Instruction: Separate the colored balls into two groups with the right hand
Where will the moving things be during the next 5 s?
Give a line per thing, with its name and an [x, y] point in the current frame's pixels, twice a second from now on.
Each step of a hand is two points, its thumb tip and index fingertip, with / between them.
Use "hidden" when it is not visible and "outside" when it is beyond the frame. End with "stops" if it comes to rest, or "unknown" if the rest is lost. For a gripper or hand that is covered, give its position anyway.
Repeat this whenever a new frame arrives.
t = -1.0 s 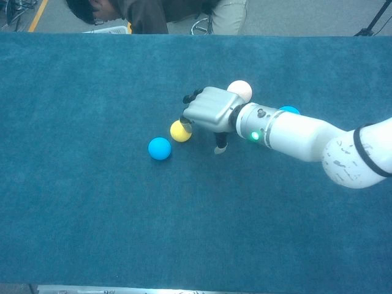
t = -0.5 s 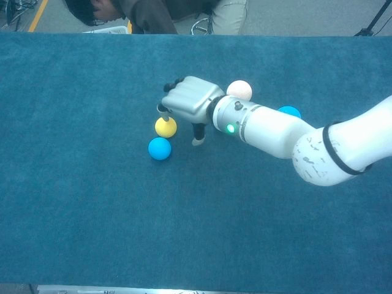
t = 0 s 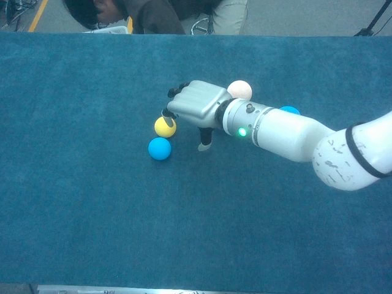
small yellow ball: [165, 127] [165, 127] hidden [165, 127] [164, 127] [156, 126] [135, 120] [120, 111] stops
small blue ball: [160, 149] [158, 149] [148, 148] [147, 148] [148, 148] [149, 148] [149, 148] [148, 148] [146, 147] [141, 142] [132, 133]
robot hand: [200, 149]/[171, 126] [203, 168]/[170, 147] [189, 169]/[158, 148] [196, 157]/[165, 134] [210, 155]/[180, 133] [194, 153]/[166, 132] [178, 154]/[151, 131] [191, 171]/[160, 149] [188, 178]/[158, 158] [177, 165]/[152, 142] [174, 150]/[145, 119]

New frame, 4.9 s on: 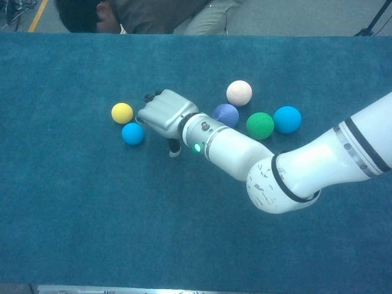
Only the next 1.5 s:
small blue ball: [133, 134] [127, 129] stops
robot hand: [171, 155]/[142, 123] [183, 132]/[158, 103] [255, 92]/[236, 55] outside

